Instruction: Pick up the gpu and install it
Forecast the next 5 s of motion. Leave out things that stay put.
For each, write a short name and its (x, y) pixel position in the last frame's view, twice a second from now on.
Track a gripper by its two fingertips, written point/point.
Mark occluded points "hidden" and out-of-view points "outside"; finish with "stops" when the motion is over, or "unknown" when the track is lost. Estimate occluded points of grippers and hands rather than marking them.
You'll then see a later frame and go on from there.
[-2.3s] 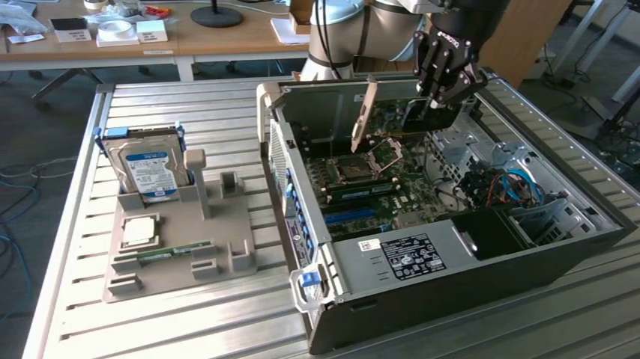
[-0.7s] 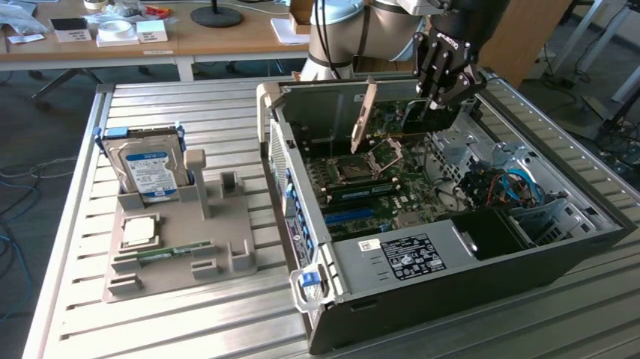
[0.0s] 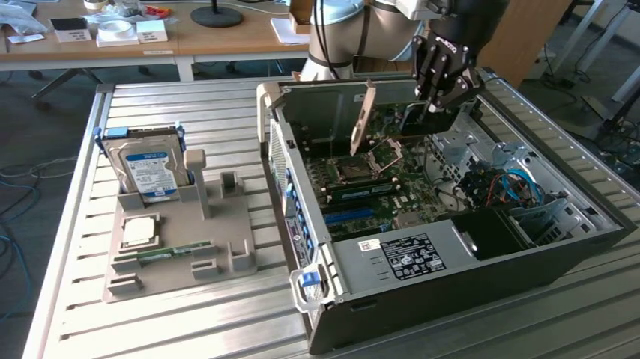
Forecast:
green graphics card: (405, 120) (404, 123) (403, 126) (402, 127) (401, 128) (401, 129) (400, 131) (400, 133) stops
gripper: (419, 113)/(424, 121) (417, 117)/(423, 125) (416, 121)/(421, 128) (415, 122)/(421, 129) (415, 123)/(421, 130) (415, 123)/(421, 130) (414, 125)/(420, 132) (414, 126)/(419, 133) stops

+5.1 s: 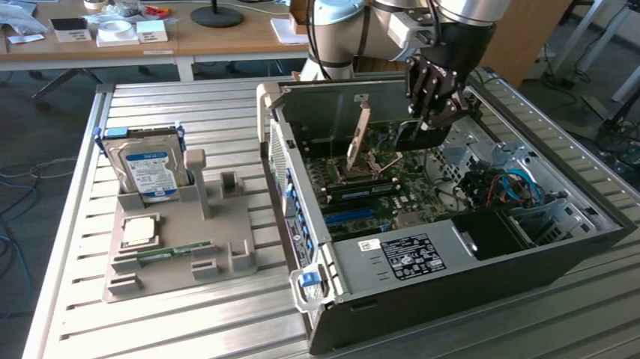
green graphics card: (398, 137) (397, 139) (396, 141) (395, 141) (394, 143) (393, 146) stops

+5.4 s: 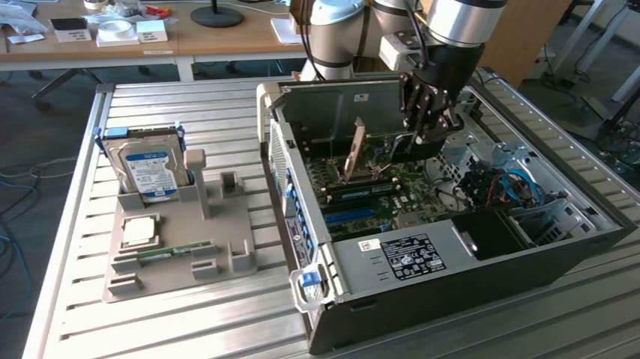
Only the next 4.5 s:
green graphics card: (392, 150) (391, 152) (391, 153) (391, 154) (392, 157) (394, 160) (392, 161) (390, 161) stops

